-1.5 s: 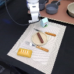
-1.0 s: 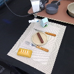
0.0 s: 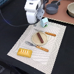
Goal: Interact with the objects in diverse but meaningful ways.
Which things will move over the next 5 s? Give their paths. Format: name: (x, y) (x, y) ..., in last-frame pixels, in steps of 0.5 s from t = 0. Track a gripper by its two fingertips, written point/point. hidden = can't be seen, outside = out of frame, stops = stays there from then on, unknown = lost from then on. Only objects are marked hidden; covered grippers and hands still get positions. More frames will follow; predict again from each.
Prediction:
gripper: (35, 25)/(39, 18) (33, 30)/(39, 23) (33, 31)/(41, 26) (34, 31)/(44, 28) (35, 33)/(44, 31) (34, 34)/(44, 32) (34, 34)/(44, 33) (35, 35)/(44, 34) (35, 36)/(45, 35) (37, 36)/(44, 36) (40, 36)/(41, 36)

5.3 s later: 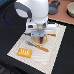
brown toy sausage: (41, 38) (44, 27) (46, 15) hidden hidden hidden hidden hidden hidden hidden (40, 1)
gripper: (41, 36)/(42, 36) (44, 31)/(46, 31) (45, 15)/(48, 15) outside outside outside outside outside outside outside outside

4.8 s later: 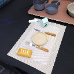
brown toy sausage: (41, 0) (40, 2) (39, 5) (39, 6) (39, 6) (39, 6) hidden hidden hidden hidden hidden
gripper: outside outside outside outside outside (39, 3)/outside (37, 11)/(43, 6) (36, 17)/(39, 11) (36, 19)/(37, 13) (35, 20)/(36, 14) (34, 23)/(35, 17)

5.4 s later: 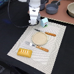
white and blue toy: (34, 21) (34, 21) (34, 21) (37, 16) (41, 9) (44, 3) (47, 0) (49, 1) (51, 3) (51, 7) (51, 9)
gripper: (34, 24)/(34, 18) (34, 24)/(34, 20) (34, 22)/(34, 21) (36, 15)/(36, 13) (40, 6)/(40, 4) (45, 1)/(45, 0) outside (50, 1)/outside (51, 3)/(51, 2) (52, 3)/(51, 1) (52, 3)/outside

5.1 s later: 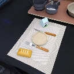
light blue milk carton: (44, 22) (44, 22) (44, 22) (44, 22) (44, 22) (44, 22) (44, 22) (44, 22) (44, 22) (45, 22) (46, 22)
gripper: (53, 2)/outside outside outside (49, 2)/outside (48, 7)/(56, 3) (46, 10)/(55, 7) (44, 15)/(52, 12) (42, 19)/(50, 17) (42, 21)/(49, 19) (42, 22)/(49, 20) (43, 22)/(48, 20)

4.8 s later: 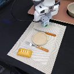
light blue milk carton: (45, 22) (47, 21) (42, 20) (37, 23) (30, 27) (21, 34) (17, 39) (14, 43) (13, 44) stops
gripper: (43, 22)/(48, 20) (44, 20)/(49, 19) (40, 19)/(45, 18) (33, 21)/(40, 19) (26, 26)/(33, 24) (17, 32)/(25, 31) (9, 39)/(17, 37) (8, 42)/(16, 40) (7, 43)/(19, 39) (4, 36)/(18, 31) (7, 26)/(21, 21)

